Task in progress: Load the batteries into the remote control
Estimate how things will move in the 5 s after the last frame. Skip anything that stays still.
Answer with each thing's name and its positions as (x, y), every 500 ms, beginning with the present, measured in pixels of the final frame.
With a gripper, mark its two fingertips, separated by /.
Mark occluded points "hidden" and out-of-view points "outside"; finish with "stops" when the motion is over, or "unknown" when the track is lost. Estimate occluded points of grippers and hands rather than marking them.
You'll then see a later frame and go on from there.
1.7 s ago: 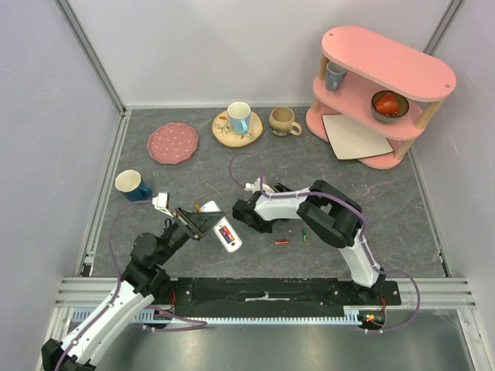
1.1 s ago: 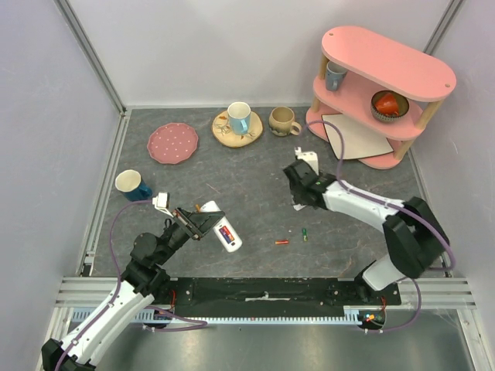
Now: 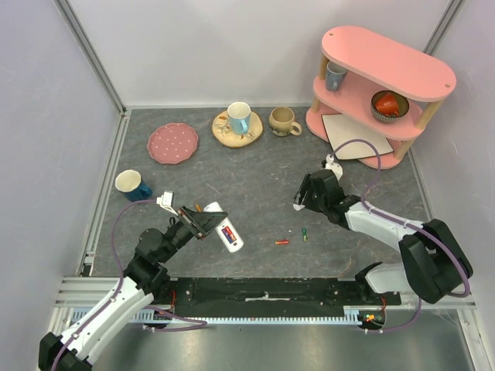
robot's right gripper: (296, 197)/(310, 202) (297, 201)/(312, 206) (283, 190)/(297, 191) (282, 196)/(299, 195) (281, 199)/(298, 197) (282, 202)/(299, 199) stops

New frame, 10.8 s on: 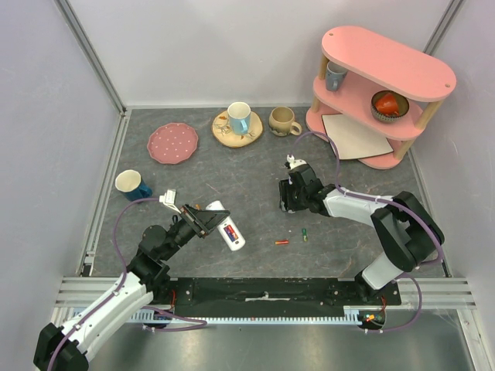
robot's right gripper: (281, 205)/(293, 203) (286, 204)/(292, 203) (288, 204)/(290, 203) (287, 205)/(298, 203) (287, 206)/(298, 204) (291, 204)/(297, 203) (294, 203)/(294, 203) (291, 201)/(301, 199) (295, 205)/(305, 203) stops

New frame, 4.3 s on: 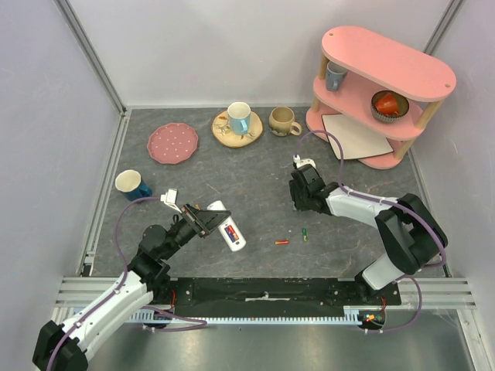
robot's right gripper: (296, 204)/(307, 202) (296, 202)/(307, 200) (296, 203)/(306, 202) (299, 202)/(301, 202) (299, 200)/(299, 200) (299, 190)/(299, 190) (300, 202)/(300, 202) (288, 206)/(296, 200) (293, 203)/(305, 200) (283, 202)/(295, 199) (288, 203)/(293, 202)

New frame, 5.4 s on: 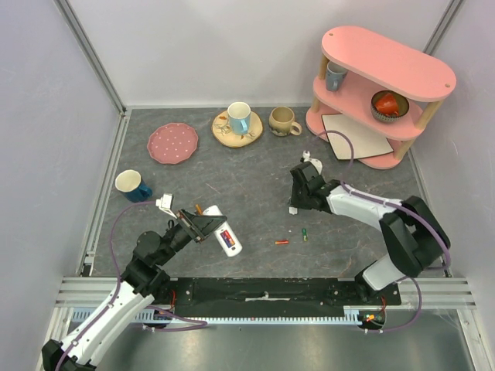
white battery cover: (294, 206) (300, 206) (293, 201) (293, 201) (292, 200) (288, 194) (288, 193) (287, 194) (286, 197) (283, 199) (281, 199)
robot's right gripper: (292, 202)/(297, 203) (300, 203)/(304, 206) (292, 192)/(301, 203) (306, 204)/(306, 204) (297, 203)/(297, 203) (282, 196)/(282, 196) (286, 179)/(286, 179) (294, 185)/(294, 185) (294, 201)/(294, 201) (286, 188)/(298, 186) (278, 203)/(287, 199)

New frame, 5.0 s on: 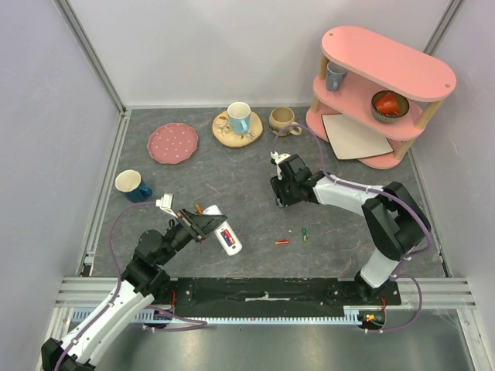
white remote control: (223, 230) (223, 230) (223, 230) (228, 228) (234, 221) stops
robot's left gripper: (225, 216)/(225, 215) (225, 216)/(225, 215) (225, 216)/(225, 215) (229, 215)/(230, 213) (235, 209)/(237, 207) (239, 204)/(240, 202) (237, 203)/(239, 202) (237, 206)/(239, 204) stops
robot's right gripper: (278, 203)/(287, 199) (278, 204)/(288, 199) (280, 203)/(285, 201) (283, 203)/(288, 201) (280, 213)/(285, 210) (255, 235)/(259, 231) (244, 231)/(248, 227) stops

